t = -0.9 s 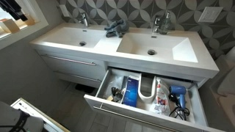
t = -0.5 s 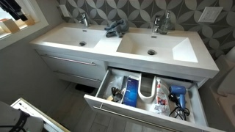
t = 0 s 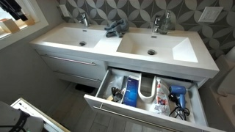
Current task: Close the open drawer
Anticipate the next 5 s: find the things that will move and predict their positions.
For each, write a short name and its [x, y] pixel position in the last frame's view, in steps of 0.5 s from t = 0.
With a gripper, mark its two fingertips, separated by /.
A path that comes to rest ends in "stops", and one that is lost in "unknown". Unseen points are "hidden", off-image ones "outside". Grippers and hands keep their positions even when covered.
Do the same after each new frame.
gripper: [26, 20]/[20, 19] [50, 23]/[45, 19] [79, 41]/[76, 35] [94, 61]/[92, 53] [103, 80]/[103, 71] [103, 81]/[103, 73] [104, 92]/[105, 85] [107, 107]/[108, 104] [111, 108]/[111, 108] [113, 107]/[113, 107] [113, 104]/[113, 104]

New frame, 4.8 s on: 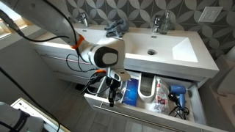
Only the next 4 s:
white drawer with metal bar handle: [152, 102] [153, 95] [154, 89] [156, 82] [156, 78] [155, 76] stops
gripper: [112, 106]/[112, 106] [116, 96]/[116, 96] [120, 82]/[120, 82] [119, 75]/[119, 75] [119, 71]/[119, 71] [119, 69]/[119, 69] [114, 78]/[114, 78] [105, 82]/[103, 76] [92, 68]/[86, 58]

